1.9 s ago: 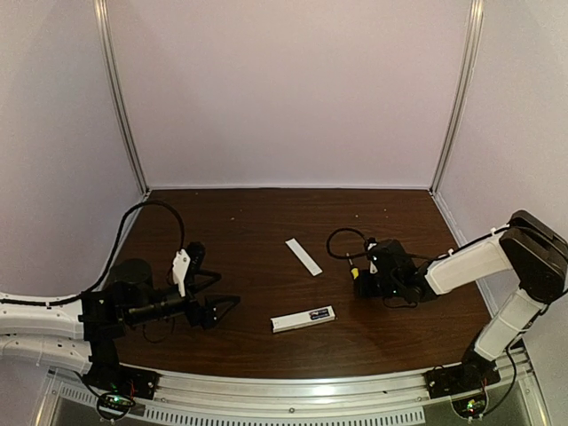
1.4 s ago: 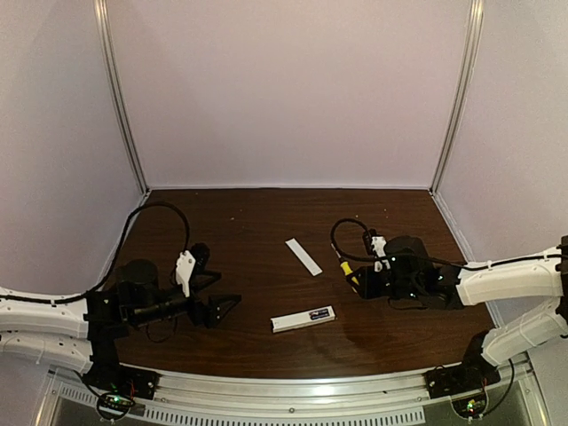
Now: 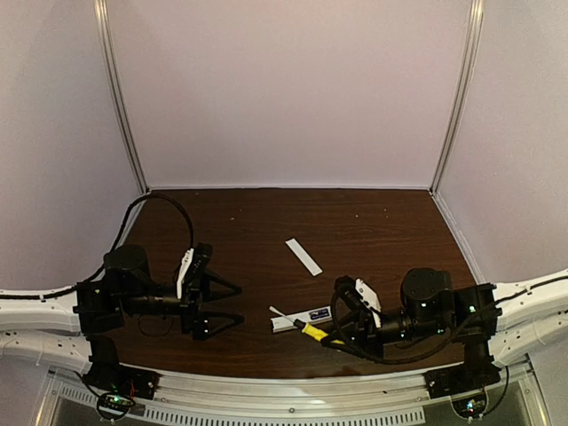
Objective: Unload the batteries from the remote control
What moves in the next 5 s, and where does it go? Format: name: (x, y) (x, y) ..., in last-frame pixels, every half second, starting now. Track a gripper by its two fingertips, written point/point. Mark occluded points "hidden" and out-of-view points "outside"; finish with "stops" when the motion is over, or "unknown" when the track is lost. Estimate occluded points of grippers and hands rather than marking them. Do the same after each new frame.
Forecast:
yellow-handled screwdriver: (309, 328) (297, 339) (289, 342) (285, 341) (283, 339) (282, 330) (277, 320) stops
left gripper: (241, 290)/(244, 319) (254, 306)/(254, 330) (267, 319)/(264, 335) (272, 325)/(268, 335) (272, 328)/(269, 333) (270, 321)/(269, 325) (264, 312)/(263, 317) stops
right gripper: (320, 342)/(328, 332) (310, 351)/(316, 341) (302, 353)/(307, 343) (297, 352)/(302, 342) (296, 351)/(300, 341) (293, 344)/(307, 320) (297, 333)/(316, 305) (290, 331)/(305, 309) (285, 326)/(293, 310) (282, 324)/(286, 311) (279, 324)/(284, 314)

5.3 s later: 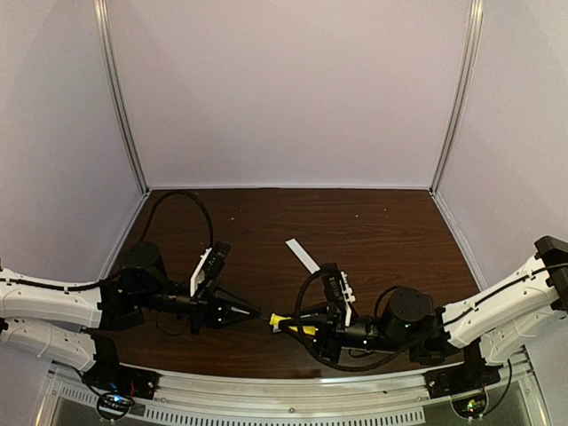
yellow-handled screwdriver: (275, 319) (277, 315) (305, 303) (328, 291) (339, 289) (342, 290) (341, 294) (339, 298) (342, 300) stops
left gripper: (261, 311)/(260, 316) (261, 297)/(260, 319) (245, 281)/(263, 302) (249, 288)/(270, 312) (263, 301)/(278, 331) (272, 309)/(283, 341) (282, 310)/(291, 339) (290, 311)/(297, 336) (295, 311)/(300, 332) (298, 311)/(304, 329) (294, 312)/(300, 327)
right gripper: (279, 325)/(283, 316) (279, 320)/(284, 312) (306, 308)/(312, 299) (328, 298)/(336, 289) (338, 296)/(346, 288) (341, 296)/(349, 289) (340, 300)/(348, 293) (338, 304)/(345, 297) stops

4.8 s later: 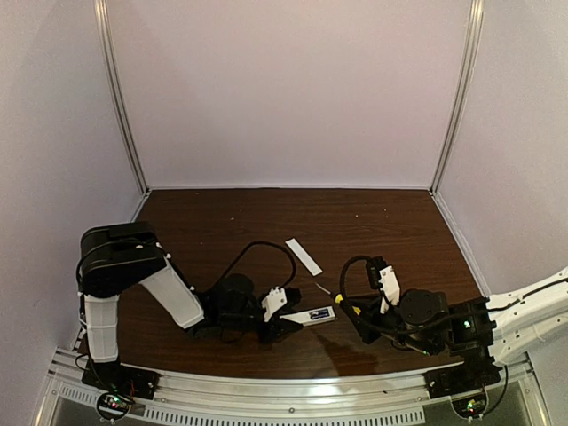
yellow-handled screwdriver: (342, 300) (349, 297) (359, 298) (360, 302) (360, 304) (354, 307) (348, 309) (344, 310) stops
white remote control: (304, 319) (292, 320) (292, 314) (288, 314) (281, 303) (282, 297) (285, 301) (289, 306) (293, 310) stops
purple battery: (319, 316) (308, 319) (306, 311) (302, 311) (294, 298) (294, 292) (298, 296) (303, 303) (306, 307) stops
left gripper: (297, 311)/(304, 326) (287, 312)/(292, 328) (287, 307)/(291, 321) (285, 310)/(289, 321) (275, 301)/(280, 312) (277, 296)/(283, 306) (283, 298)/(289, 309) (288, 303)/(293, 313) (291, 306)/(296, 317) stops
right gripper: (340, 304)/(347, 297) (348, 303)/(355, 296) (358, 303)/(365, 296) (359, 307)/(366, 299) (359, 308)/(366, 301) (352, 311)/(359, 304) (346, 313)/(353, 306) (341, 314)/(348, 307) stops

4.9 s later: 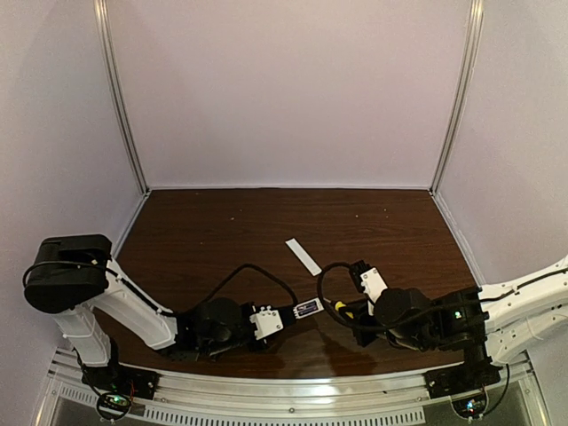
yellow-handled screwdriver: (342, 308) (341, 311) (340, 312) (338, 312) (338, 313) (338, 315) (336, 316) (334, 316) (332, 315) (333, 314) (335, 312)
right gripper: (339, 311)/(346, 304) (338, 314)/(346, 307) (337, 316)/(344, 309) (335, 315)/(343, 308) (335, 317)/(343, 310) (335, 318)/(342, 311) (333, 319)/(340, 312) (331, 319)/(338, 312) (329, 319)/(336, 312) (331, 317)/(338, 310) (332, 315)/(339, 308)

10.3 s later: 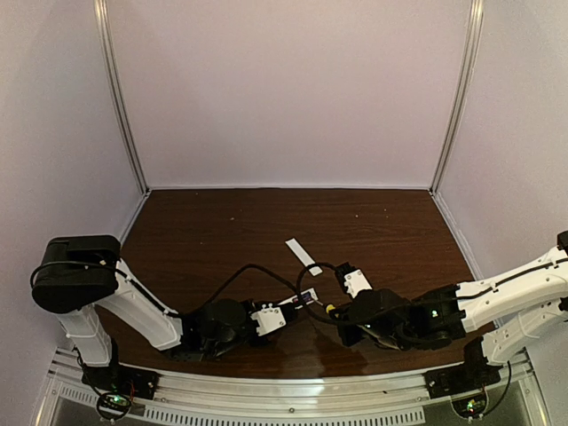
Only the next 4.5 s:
yellow-handled screwdriver: (332, 311) (329, 314) (332, 317) (331, 322) (331, 326) (332, 327) (330, 325) (322, 324) (322, 323) (324, 318)
white remote control: (290, 305) (288, 307) (287, 311) (285, 317) (282, 321) (283, 321) (286, 319) (295, 315) stops
purple battery: (304, 301) (301, 304) (301, 308) (297, 314) (296, 319) (296, 320) (298, 326) (303, 345) (318, 353) (331, 355)
left gripper: (292, 303)/(296, 313) (291, 305)/(295, 315) (288, 309)/(293, 319) (283, 314)/(288, 324) (280, 318)/(285, 329) (281, 318)/(285, 329) (285, 316)/(289, 327) (294, 312)/(297, 323) stops
right gripper: (329, 314)/(336, 307) (327, 317)/(334, 310) (330, 321)/(336, 314) (330, 326)/(336, 319) (329, 330)/(335, 322) (331, 330)/(337, 322) (329, 329)/(334, 321) (321, 328)/(326, 319) (322, 327)/(326, 319) (324, 322)/(329, 314)

